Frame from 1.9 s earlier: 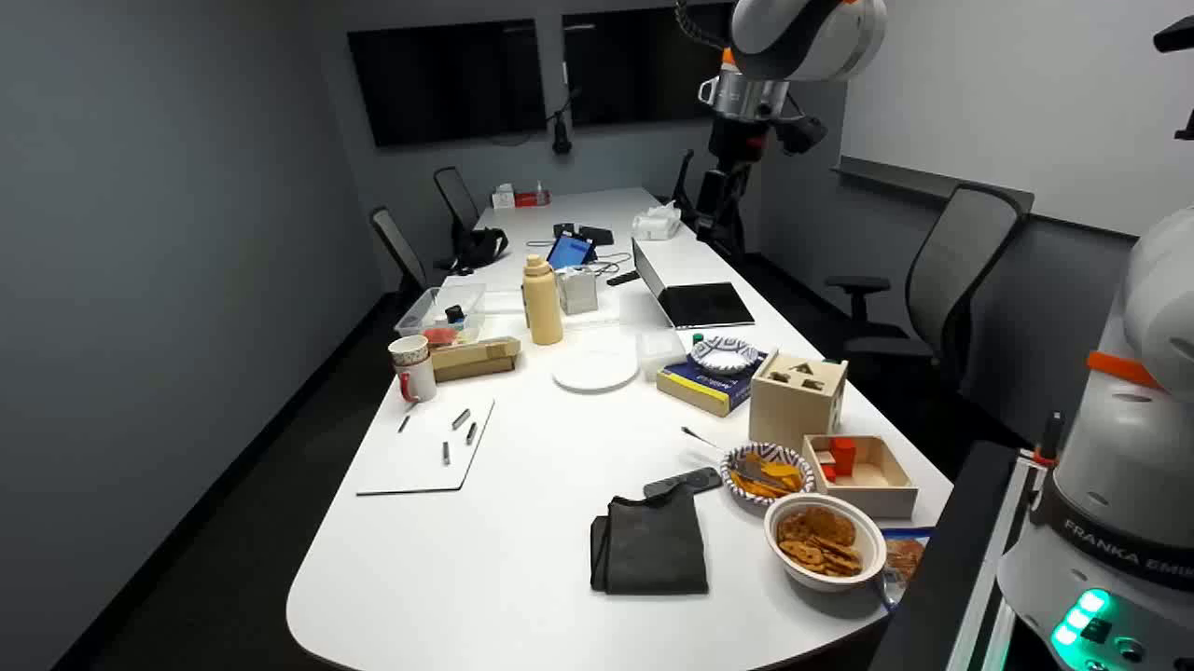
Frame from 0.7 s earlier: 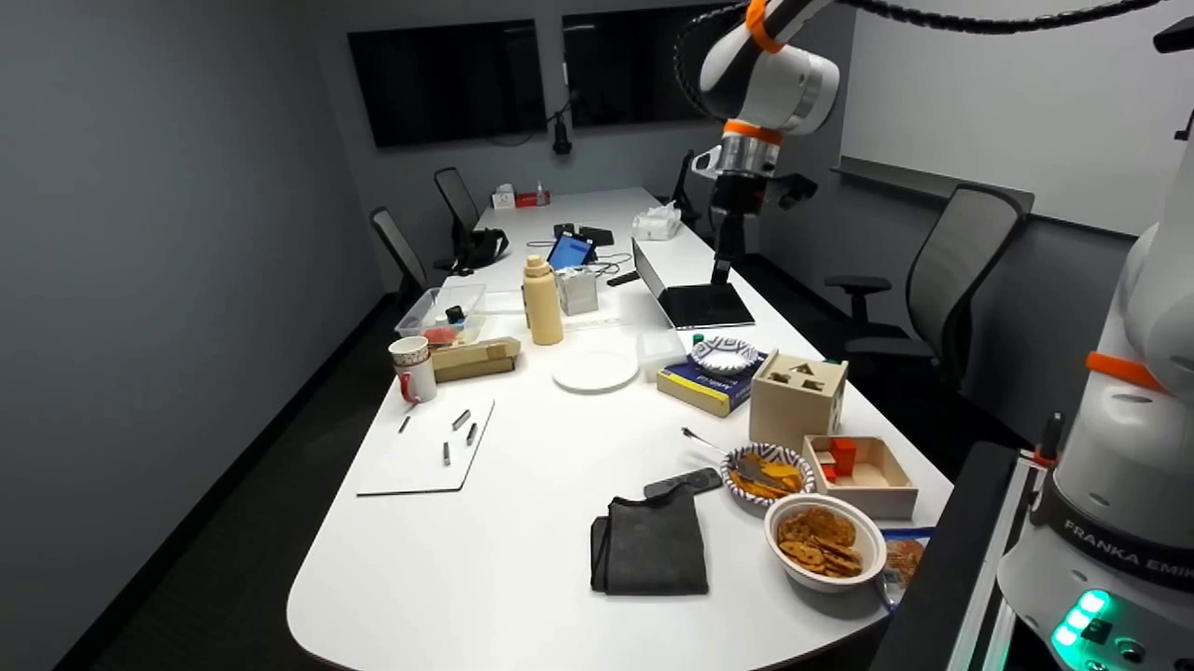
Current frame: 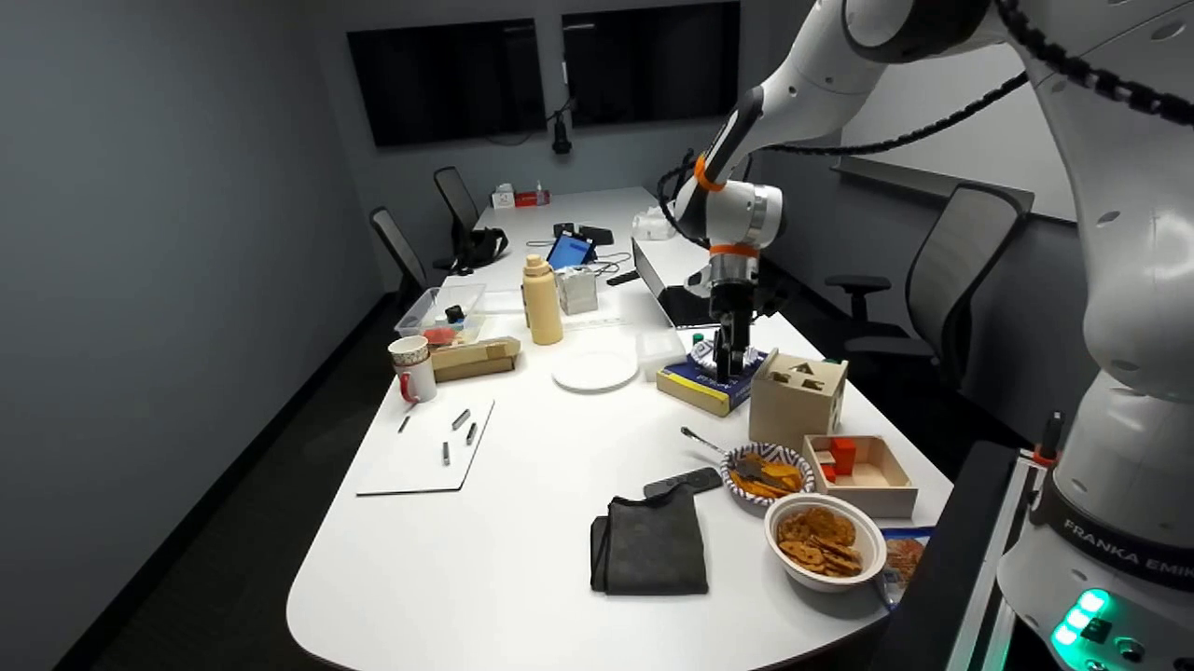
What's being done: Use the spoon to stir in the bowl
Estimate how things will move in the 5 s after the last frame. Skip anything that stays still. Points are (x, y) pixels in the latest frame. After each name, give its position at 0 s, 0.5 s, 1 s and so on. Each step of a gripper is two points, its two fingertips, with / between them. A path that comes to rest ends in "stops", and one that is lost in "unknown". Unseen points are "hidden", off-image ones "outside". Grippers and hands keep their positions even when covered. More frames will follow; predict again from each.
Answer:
gripper: (724, 384)/(737, 377) (703, 407)/(715, 401) (689, 426)/(699, 420) (687, 429)/(695, 425) (690, 436)/(699, 431) (691, 439)/(700, 433) (693, 443)/(701, 437) (696, 445)/(699, 443) (697, 443)/(700, 442) (695, 441)/(703, 431) (690, 444)/(701, 431)

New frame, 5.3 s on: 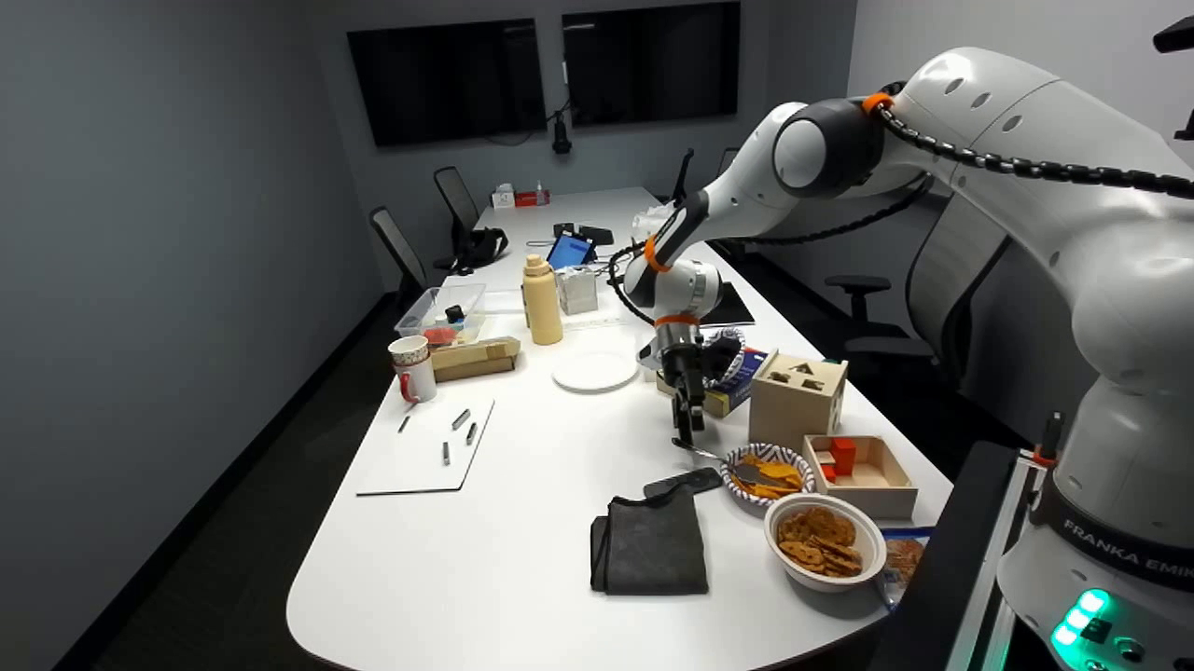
metal spoon with black handle: (728, 464) (728, 466) (728, 466) (728, 466) (728, 467) (729, 468) (736, 474) (745, 475) (757, 471) (752, 467) (736, 463)
gripper: (690, 446)/(701, 431) (691, 449)/(702, 432) (691, 449)/(701, 432) (687, 449)/(697, 435) (684, 459)/(692, 450) (689, 471)/(693, 467) (694, 476)/(695, 476) (702, 478)/(702, 478) (718, 479)/(719, 479) (715, 472)/(716, 472) (706, 465)/(707, 465)

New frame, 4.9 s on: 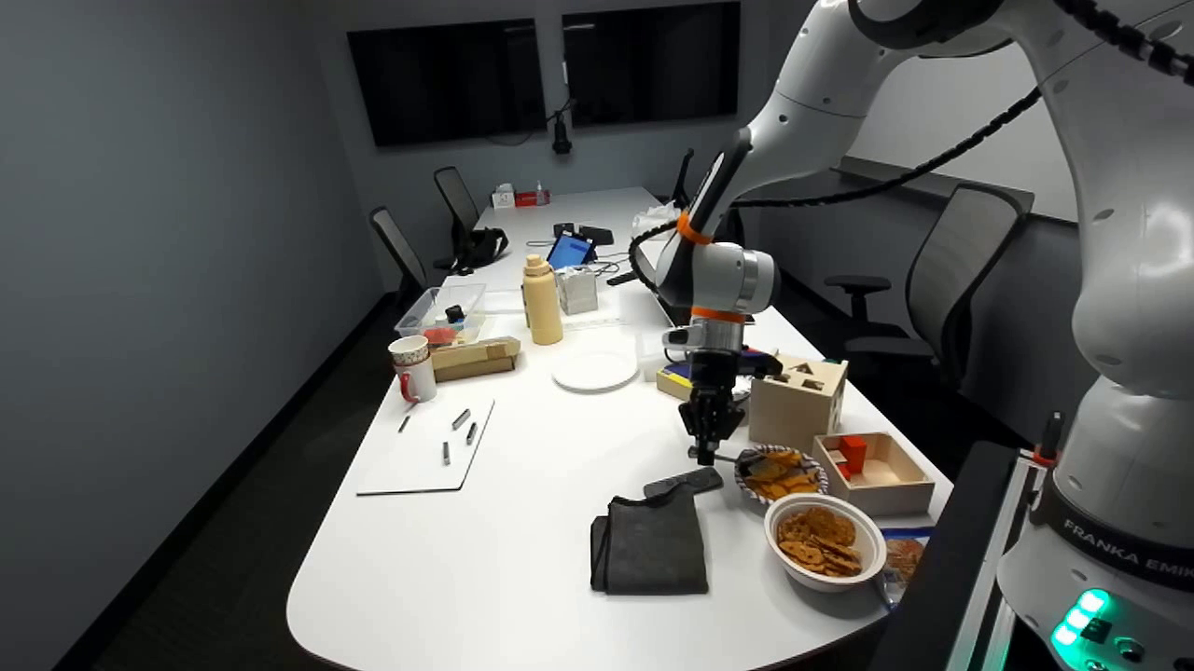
gripper: (706, 465)/(708, 465) (711, 468)/(713, 468) (689, 455)/(690, 455) (673, 445)/(674, 446) (684, 461)/(684, 462) (690, 469)/(691, 470) (687, 456)/(687, 457) (698, 462)/(698, 463) (706, 482)/(706, 482) (701, 474)/(702, 475) (705, 467)/(705, 468)

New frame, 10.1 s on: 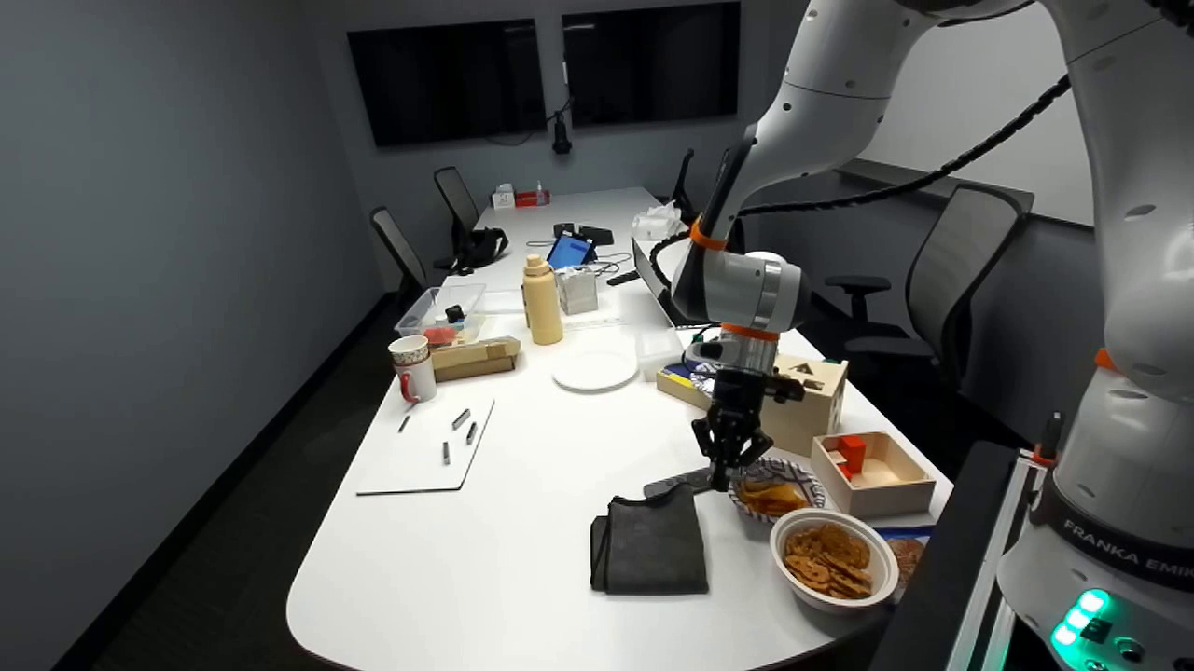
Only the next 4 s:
gripper: (720, 491)/(721, 491) (740, 490)/(742, 491) (741, 478)/(743, 479) (743, 472)/(745, 472) (760, 467)/(762, 466) (751, 483)/(753, 483) (740, 482)/(742, 482) (726, 490)/(728, 489) (717, 499)/(721, 497)

